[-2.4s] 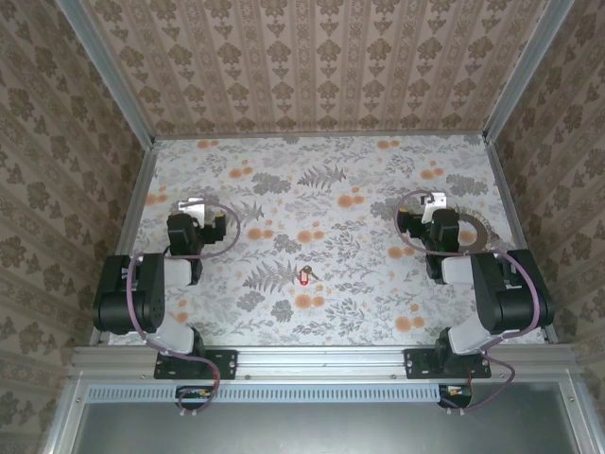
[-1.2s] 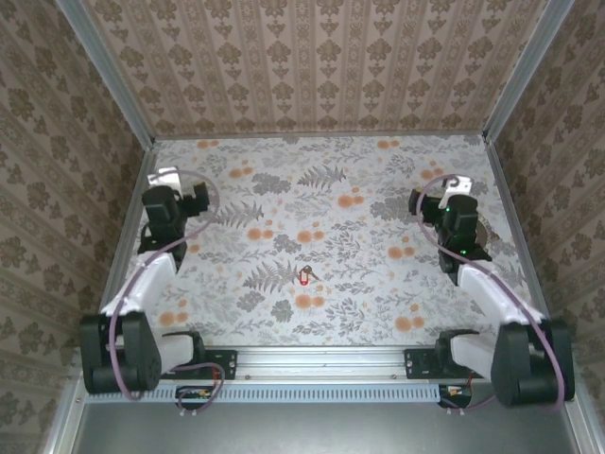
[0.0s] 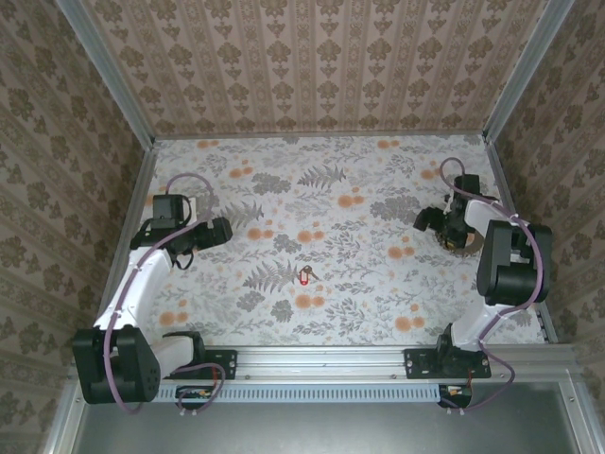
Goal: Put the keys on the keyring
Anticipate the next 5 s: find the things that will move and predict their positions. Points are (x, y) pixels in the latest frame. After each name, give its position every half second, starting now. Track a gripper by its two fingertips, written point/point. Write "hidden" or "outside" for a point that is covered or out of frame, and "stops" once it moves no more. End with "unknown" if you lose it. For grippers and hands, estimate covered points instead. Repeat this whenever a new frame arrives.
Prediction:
large metal keyring disc: (462, 236) (405, 243) (341, 238) (312, 235) stops
robot's left gripper: (195, 239)/(226, 231) (191, 239)/(222, 230) (194, 243)/(224, 232) (201, 248)/(229, 236) (230, 243)/(257, 241) (232, 243)/(258, 244) (229, 244)/(256, 244) stops
robot's right gripper: (419, 228)/(444, 240) (354, 237)/(381, 240) (278, 243)/(303, 240) (309, 254)/(322, 255) (310, 264)/(317, 273) (332, 243)/(340, 246) (330, 252)/(336, 250) (315, 248)/(323, 246) (310, 250)/(318, 249) (319, 253)/(326, 254) (320, 253)/(327, 255)

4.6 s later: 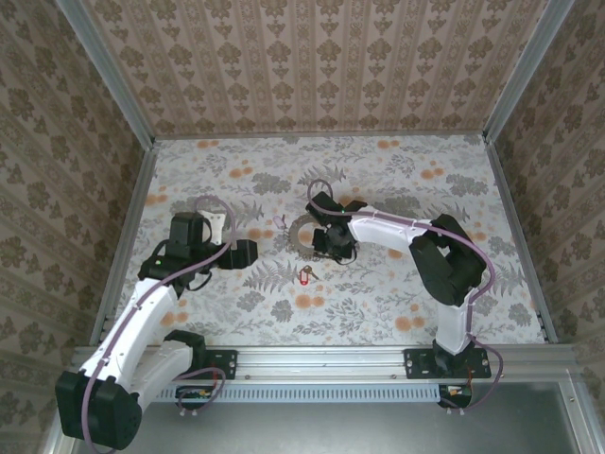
large metal keyring disc: (311, 235) (311, 234) (311, 233) (311, 233) (311, 232) (311, 227) (313, 221) (316, 229) (318, 246) stops
robot's left gripper: (228, 248)/(254, 249) (227, 248)/(253, 249) (227, 248)/(253, 249) (227, 247)/(253, 248) (226, 248)/(252, 249) (226, 243)/(252, 245) (244, 211)/(265, 225) (281, 212)/(287, 228) (307, 226)/(308, 239) (314, 232)/(315, 234) (314, 233)/(314, 233)
robot's right gripper: (320, 255)/(328, 256) (322, 253)/(327, 254) (324, 250)/(329, 252) (318, 248)/(324, 250) (322, 249)/(326, 251) (327, 249)/(327, 249) (325, 219)/(326, 219) (326, 215)/(326, 215) (321, 229)/(321, 228) (317, 231)/(317, 230) (332, 232)/(333, 227)

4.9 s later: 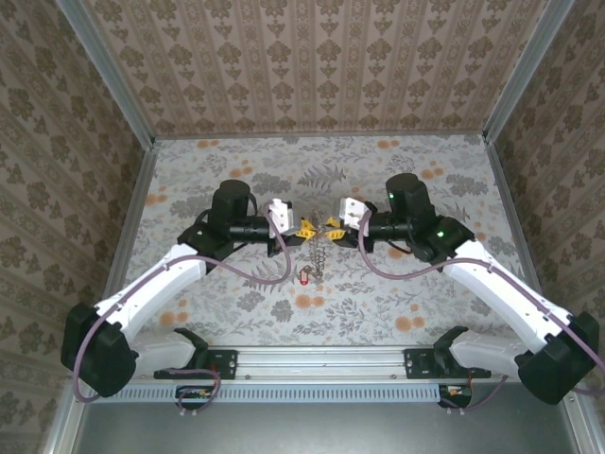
large metal keyring disc: (318, 245) (317, 247) (318, 245) (305, 245) (268, 258) (261, 263) (260, 266) (260, 269) stops
robot's left gripper: (314, 233)/(314, 233) (316, 237)/(316, 237) (317, 233)/(317, 233) (289, 214)/(289, 215) (250, 233)/(250, 234) (251, 252)/(251, 252) (251, 256)/(251, 256) stops
robot's right gripper: (326, 234)/(327, 225) (332, 242)/(333, 232) (324, 252)/(324, 246) (329, 256)/(330, 242) (327, 278)/(325, 263) (318, 278)/(314, 267) (311, 276)/(307, 264) (304, 276)/(302, 269) (301, 268)/(301, 267) (308, 274)/(306, 267) (307, 271)/(307, 270)

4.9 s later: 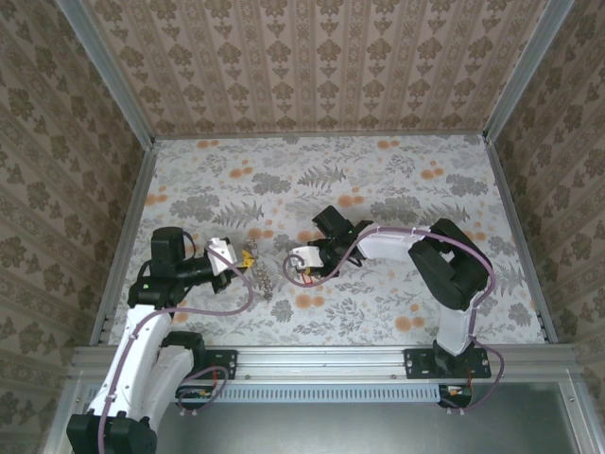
large metal keyring disc: (260, 270) (277, 272) (284, 265) (286, 264) (286, 263) (291, 262) (296, 262) (291, 264) (279, 266) (267, 269) (266, 274)
key with red tag: (306, 275) (303, 255) (295, 260) (291, 259) (291, 254) (295, 268) (300, 285) (302, 293) (302, 294) (302, 295) (299, 288)
robot's left gripper: (252, 259)/(252, 259) (267, 261)/(268, 261) (276, 250)/(276, 250) (280, 252)/(280, 252) (280, 250)/(280, 250) (284, 252)/(284, 252) (289, 251)/(289, 251) (279, 253)/(279, 253) (259, 258)/(259, 258) (258, 261)/(258, 261) (258, 263)/(258, 263)
robot's right gripper: (306, 271)/(306, 270) (305, 253)/(305, 252) (297, 258)/(297, 257) (289, 253)/(289, 252) (292, 250)/(292, 249) (296, 250)/(297, 250) (306, 260)/(307, 254) (317, 257)/(318, 251) (318, 285)/(314, 274) (307, 292)/(302, 283) (305, 291)/(302, 287)

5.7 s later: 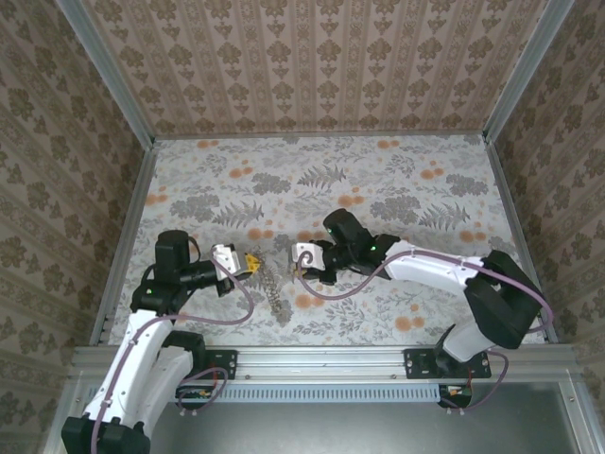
large metal keyring disc: (268, 281) (267, 270) (268, 276) (269, 273) (269, 266) (271, 266) (272, 265) (276, 265) (277, 264) (268, 271) (268, 272)
key with red tag: (295, 274) (280, 271) (270, 262) (275, 264) (274, 261) (275, 256) (275, 251) (294, 270) (314, 291) (315, 292) hidden
robot's left gripper: (258, 263)/(258, 264) (260, 262)/(260, 262) (262, 261)/(262, 261) (263, 255)/(263, 255) (263, 254)/(263, 254) (264, 253)/(264, 253) (265, 249)/(265, 249) (269, 248)/(269, 248) (269, 249)/(269, 249) (261, 257)/(261, 257) (261, 259)/(261, 259)
robot's right gripper: (295, 273)/(295, 272) (281, 268)/(281, 267) (270, 257)/(270, 257) (277, 261)/(277, 260) (276, 259)/(276, 258) (275, 252)/(275, 251) (278, 246)/(278, 246) (282, 246)/(284, 243) (298, 250)/(300, 244) (320, 280)/(321, 270) (312, 292)/(317, 284)

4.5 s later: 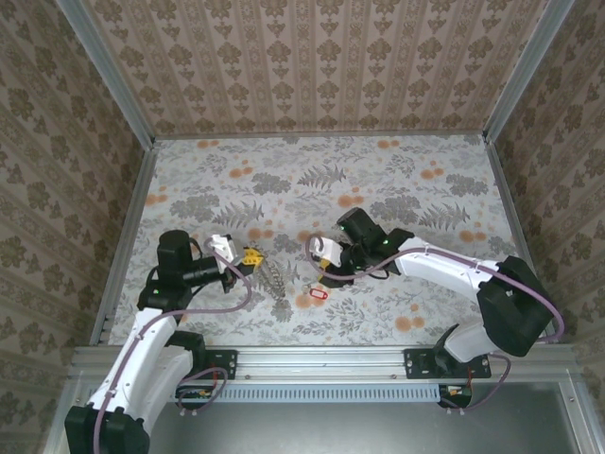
large metal keyring disc: (268, 271) (268, 272) (271, 274) (267, 271) (266, 271) (267, 271) (276, 270) (284, 268) (284, 265) stops
key with red tag: (315, 292) hidden (317, 292) (317, 292) (316, 292) (313, 289) (300, 270) (290, 265) (288, 259) stops
robot's left gripper: (261, 257)/(261, 257) (261, 259)/(261, 259) (260, 258)/(260, 258) (260, 258)/(260, 258) (260, 258)/(260, 258) (260, 258)/(261, 258) (272, 257)/(272, 258) (278, 255)/(278, 255) (277, 251)/(278, 251) (278, 248)/(278, 248) (278, 245)/(278, 245)
robot's right gripper: (319, 279)/(321, 270) (312, 293)/(317, 284) (309, 288)/(310, 286) (310, 289)/(313, 286) (309, 291)/(311, 288) (309, 293)/(309, 293) (297, 264)/(297, 264) (290, 259)/(290, 259) (286, 254)/(287, 253) (288, 244)/(288, 243) (290, 244)/(291, 244)

